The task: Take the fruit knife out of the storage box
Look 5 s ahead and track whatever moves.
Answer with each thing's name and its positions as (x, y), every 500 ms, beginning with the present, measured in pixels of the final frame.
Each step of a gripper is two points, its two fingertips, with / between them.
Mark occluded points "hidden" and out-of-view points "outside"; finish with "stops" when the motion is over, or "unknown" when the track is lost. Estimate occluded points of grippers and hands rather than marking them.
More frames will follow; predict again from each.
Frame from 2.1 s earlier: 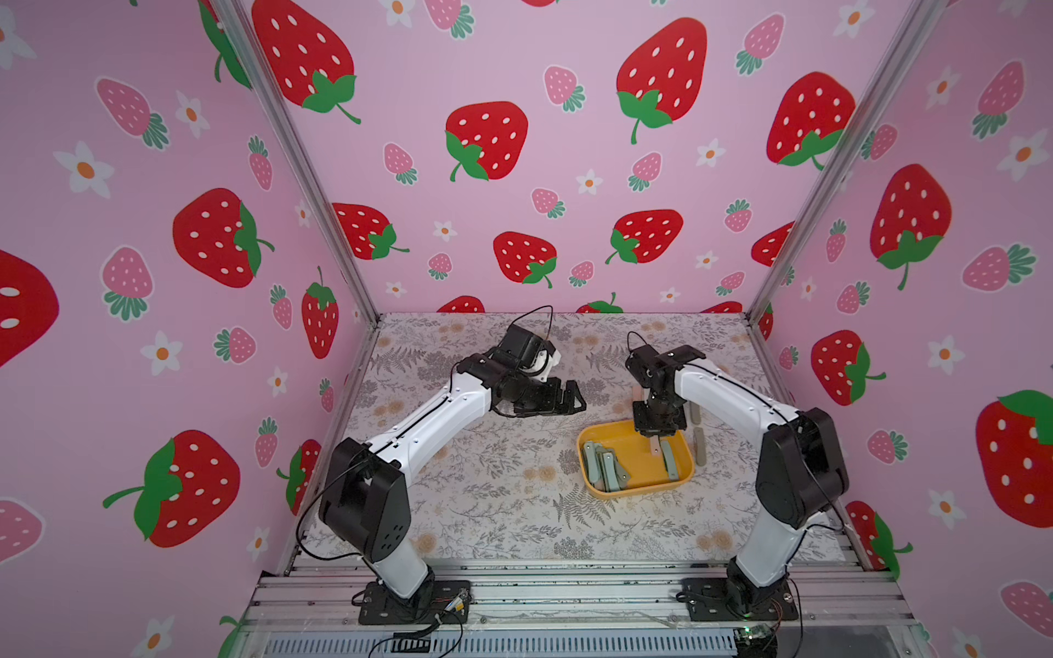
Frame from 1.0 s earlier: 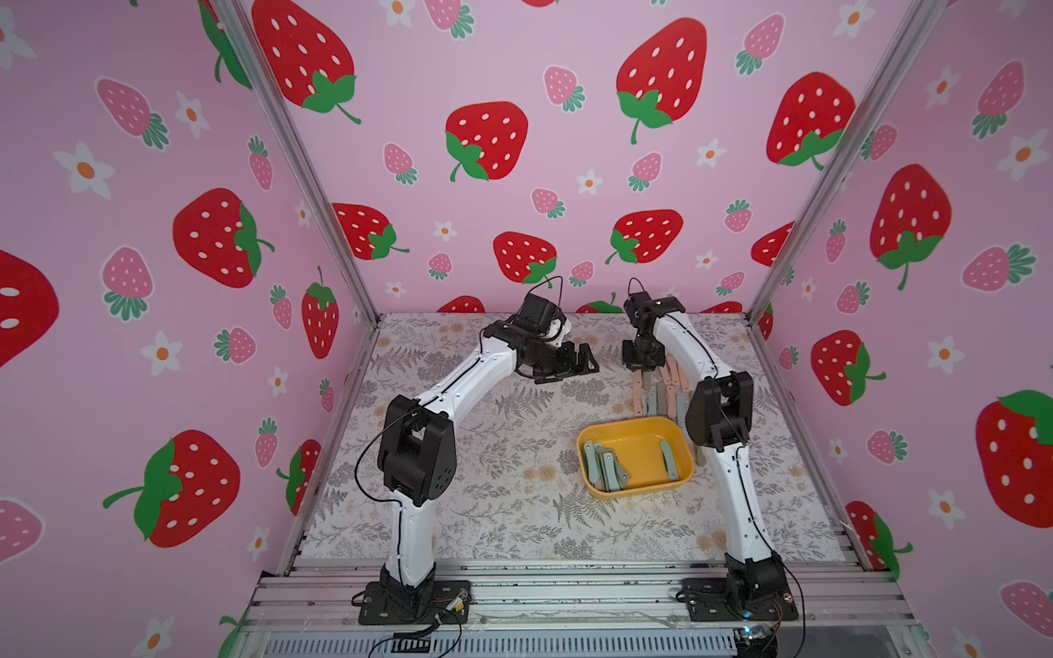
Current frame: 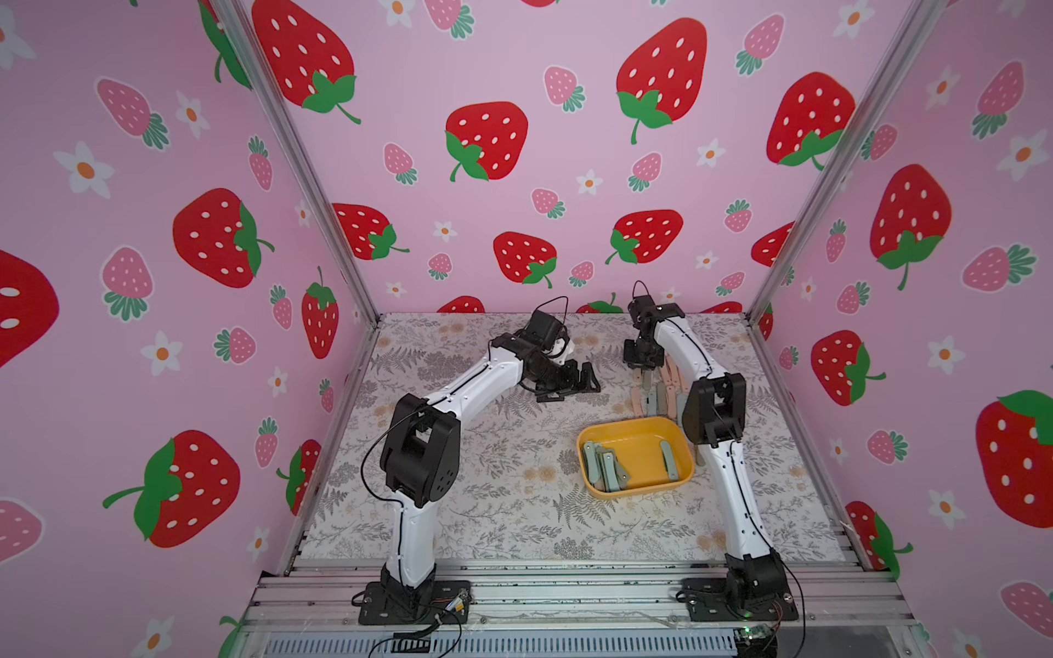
mint green fruit knife: (610, 470) (610, 470) (610, 470) (610, 470) (612, 470) (616, 453) (620, 419) (623, 385) (625, 396) stops
robot's left gripper: (567, 398)/(600, 390) (563, 402)/(598, 395) (546, 418)/(582, 413) (530, 442)/(567, 439) (527, 444)/(565, 441) (527, 444)/(565, 441) (534, 432)/(571, 429) (548, 399)/(585, 395) stops
robot's right gripper: (632, 367)/(640, 368) (634, 368)/(645, 370) (627, 398)/(643, 399) (604, 461)/(618, 459) (609, 466)/(615, 465) (620, 457)/(624, 456) (633, 430)/(637, 430) (617, 372)/(620, 372) (617, 388)/(620, 388) (619, 390)/(623, 390) (619, 382)/(627, 383)

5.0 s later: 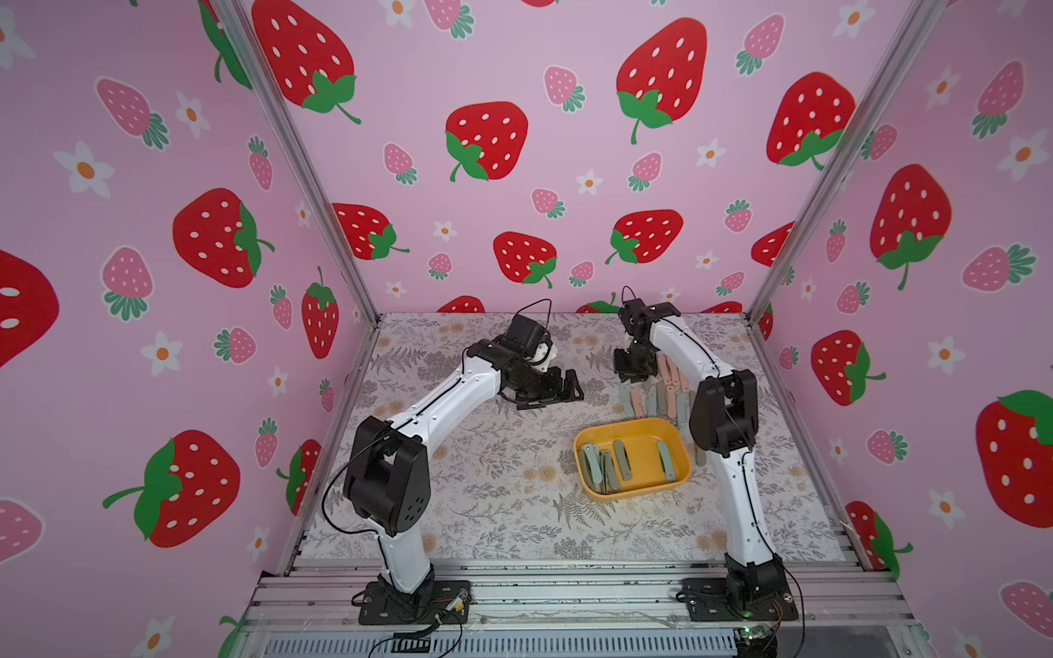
grey-green fruit knife: (622, 461) (623, 461) (623, 462) (624, 459) (625, 445) (629, 425) (624, 424) (621, 420) (620, 415) (627, 383) (624, 344)
robot's left gripper: (547, 404)/(583, 398) (536, 429)/(574, 425) (527, 446)/(566, 442) (527, 446)/(566, 442) (550, 447)/(588, 447) (592, 438)/(623, 438) (606, 430)/(633, 429) (617, 427)/(631, 425) (623, 424)/(626, 424) (628, 391)/(631, 391) (630, 353)/(632, 351)
robot's right gripper: (619, 380)/(627, 381) (607, 429)/(619, 427) (609, 451)/(626, 449) (614, 455)/(622, 454) (618, 442)/(627, 441) (622, 410)/(631, 410) (616, 410)/(625, 411) (610, 407)/(619, 409) (609, 401)/(618, 404) (631, 393)/(671, 407) (643, 387)/(682, 402)

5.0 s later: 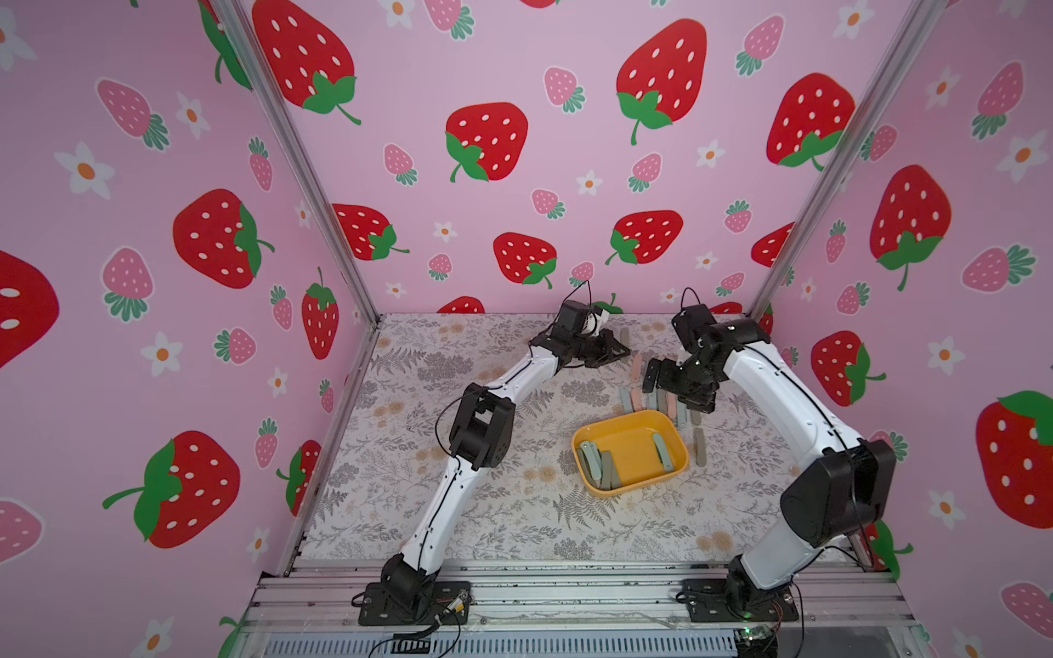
grey-green fruit knife: (624, 344) (624, 362) stops
mint green fruit knife: (663, 451) (663, 451) (663, 451) (663, 451) (663, 451) (661, 451) (652, 452) (644, 449) (637, 435) (631, 425) (625, 420)
robot's left gripper: (630, 353)/(632, 351) (626, 369)/(628, 368) (625, 377)/(628, 373) (618, 381)/(628, 367) (583, 387)/(599, 373) (559, 429)/(583, 422) (547, 440)/(575, 435) (547, 442)/(575, 438) (562, 449)/(589, 445) (589, 427)/(611, 421) (604, 423)/(623, 418)
robot's right gripper: (643, 387)/(683, 402) (659, 380)/(698, 398) (660, 380)/(699, 398) (660, 383)/(699, 401) (645, 421)/(672, 428) (641, 443)/(670, 446) (633, 450)/(657, 453) (637, 448)/(645, 449) (631, 427)/(639, 429) (621, 416)/(629, 419) (609, 409)/(616, 412)

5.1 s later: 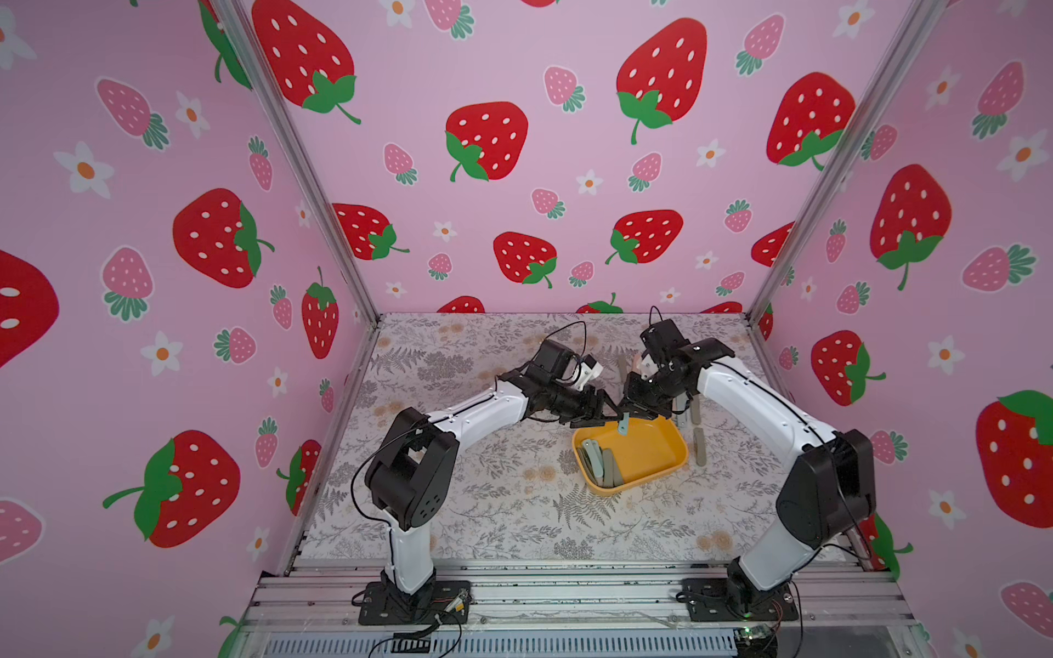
mint green fruit knife: (624, 419) (618, 416) (613, 412) (613, 401) (614, 388) (614, 380) (613, 387) stops
robot's left gripper: (606, 422)/(623, 417) (609, 421)/(625, 417) (615, 418)/(621, 416) (615, 418)/(618, 417) (620, 401)/(622, 400) (609, 385)/(610, 383) (617, 392)/(619, 390) (615, 397)/(618, 394) (612, 401)/(620, 392) (598, 404)/(609, 394) (552, 415)/(574, 408)
robot's right gripper: (607, 405)/(614, 409) (602, 400)/(608, 404) (597, 398)/(603, 402) (593, 395)/(605, 404) (613, 386)/(640, 411) (630, 377)/(656, 402) (635, 377)/(661, 403) (637, 378)/(663, 404) (639, 378)/(664, 404) (629, 378)/(658, 398) (588, 431)/(619, 436)

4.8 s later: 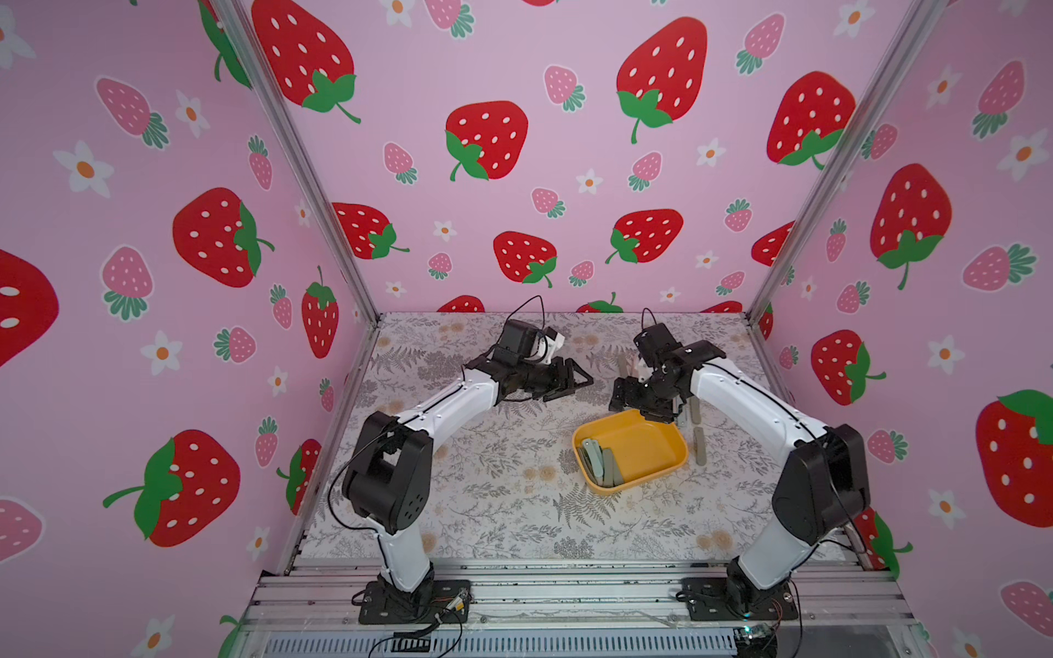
mint green fruit knife: (597, 461) (597, 461) (598, 463) (600, 462) (609, 445) (618, 401) (618, 366) (617, 364) (614, 365) hidden hidden
mint green fruit knife: (607, 467) (607, 467) (609, 467) (616, 463) (626, 454) stops
robot's left gripper: (576, 391)/(593, 382) (518, 443)/(549, 438) (498, 467)/(532, 462) (500, 470)/(533, 464) (511, 465)/(544, 457) (537, 415)/(568, 406) (550, 397)/(578, 386) (554, 402)/(582, 389) (555, 402)/(582, 389) (553, 407)/(579, 394) (543, 428)/(572, 420)
robot's right gripper: (600, 404)/(631, 415) (582, 447)/(609, 449) (586, 453)/(602, 453) (589, 456)/(593, 456) (597, 445)/(601, 445) (612, 378)/(616, 378) (609, 353)/(612, 354) (610, 361)/(613, 362) (606, 362)/(614, 364) (602, 361)/(617, 363) (603, 386)/(619, 387)

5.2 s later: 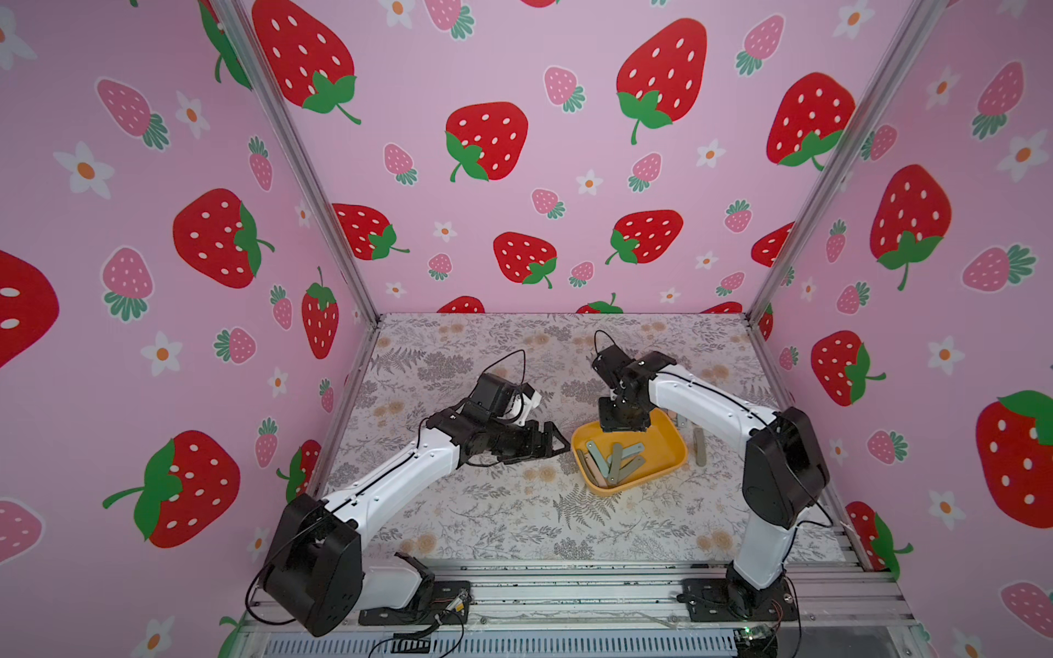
olive fruit knife: (615, 461) (616, 457) (618, 453) (619, 449) (640, 429) (699, 447) (689, 449) stops
robot's left gripper: (538, 453)/(568, 447) (527, 465)/(558, 461) (525, 469)/(556, 466) (551, 464)/(578, 459) (582, 437)/(606, 432) (597, 439)/(622, 434) (598, 438)/(622, 434) (596, 442)/(621, 438) (598, 441)/(623, 436) (597, 439)/(621, 435) (588, 444)/(613, 440)
robot's right gripper: (605, 425)/(622, 425) (605, 457)/(622, 458) (612, 464)/(619, 465) (620, 445)/(628, 447) (635, 420)/(643, 423) (695, 440)/(703, 443) (680, 448)/(688, 450) (682, 455)/(690, 457) (687, 454)/(695, 455) (682, 449)/(698, 451) (663, 426)/(689, 429)

